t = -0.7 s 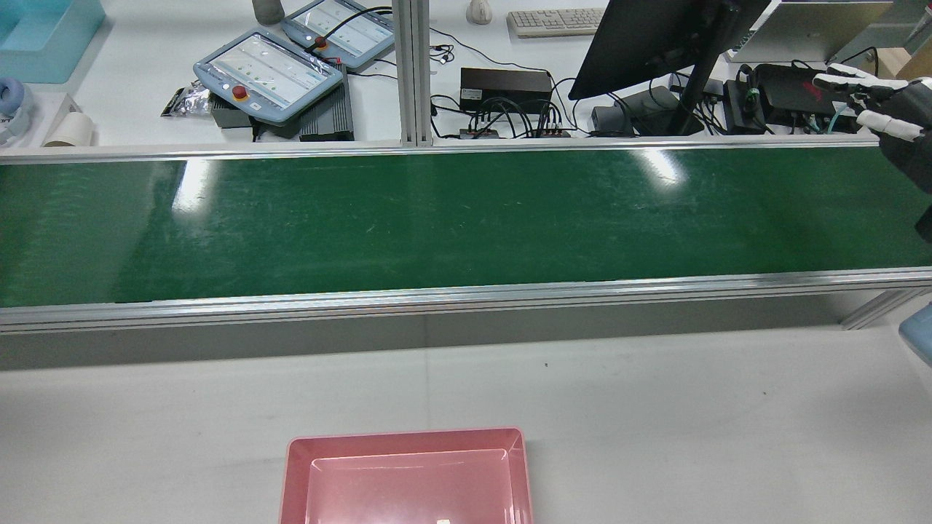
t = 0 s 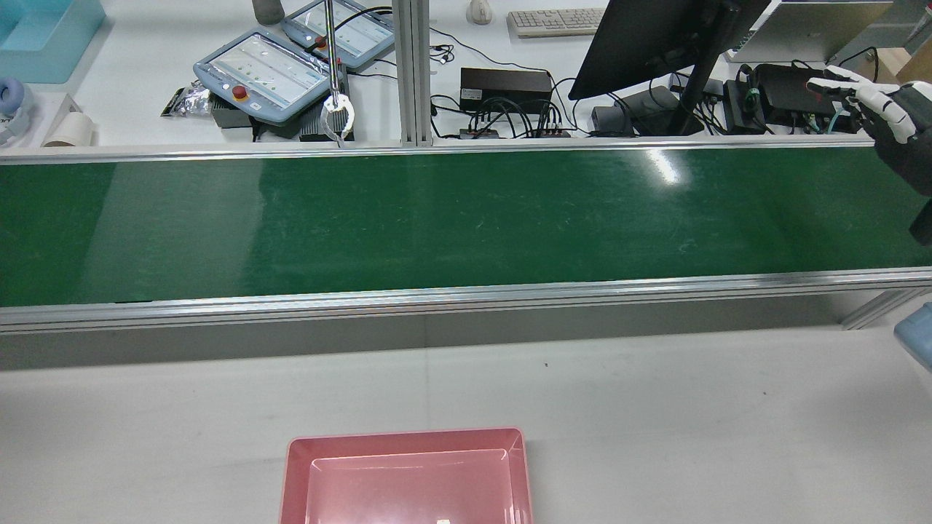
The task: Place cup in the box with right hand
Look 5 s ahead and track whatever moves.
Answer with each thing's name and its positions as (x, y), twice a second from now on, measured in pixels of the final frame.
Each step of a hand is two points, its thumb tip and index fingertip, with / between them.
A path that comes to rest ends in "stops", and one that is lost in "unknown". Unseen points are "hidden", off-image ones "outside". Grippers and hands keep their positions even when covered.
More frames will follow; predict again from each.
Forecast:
light blue plastic cup: hidden hidden hidden (152, 180) (231, 177) (309, 175) (385, 172) (457, 170) (529, 168) (598, 167) (663, 166)
metal reacher tool: (335, 82) (345, 84) (354, 86) (361, 87) stops
five-fingered robot hand: (858, 96)/(808, 83) (832, 107)/(795, 81) (807, 119)/(782, 80) (788, 129)/(771, 80) (785, 137)/(765, 84) (781, 145)/(758, 89) (777, 155)/(752, 95) (771, 169)/(745, 105) (765, 183)/(738, 114) (755, 188)/(731, 123) (749, 194)/(725, 132)

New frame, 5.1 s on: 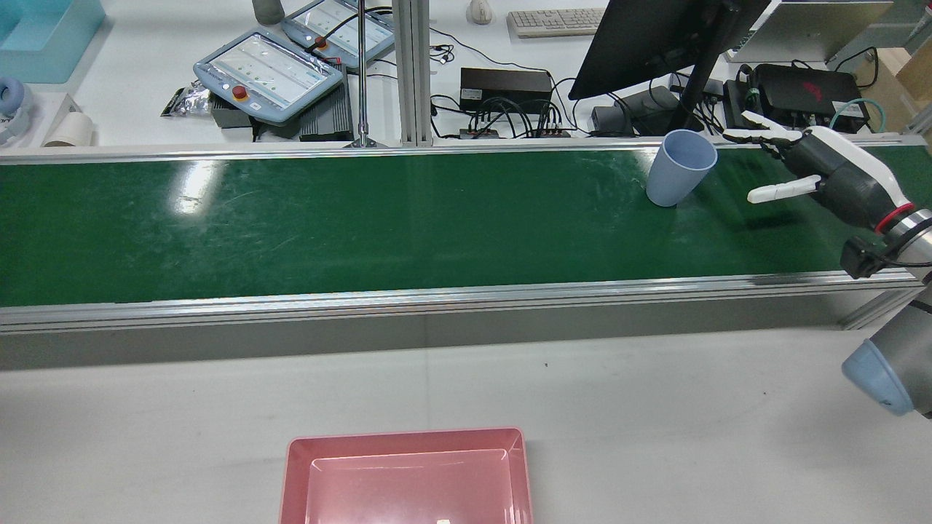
light blue plastic cup: (680, 166) (746, 164) (786, 140) (809, 110) (753, 119) (603, 257) (496, 379) (474, 418) (467, 453) (462, 473) (462, 472)
metal reacher tool: (363, 87) (363, 87) (363, 87) (363, 87) (361, 87) (352, 84) (343, 80) stops
five-fingered robot hand: (748, 196)/(724, 134) (740, 196)/(720, 141) (772, 157)/(750, 122) (789, 120)/(762, 97) (730, 142)/(690, 106) (577, 297)/(532, 239) (468, 437)/(423, 347) (451, 475)/(402, 379) (449, 477)/(400, 385) (453, 460)/(405, 375) (558, 362)/(515, 289)

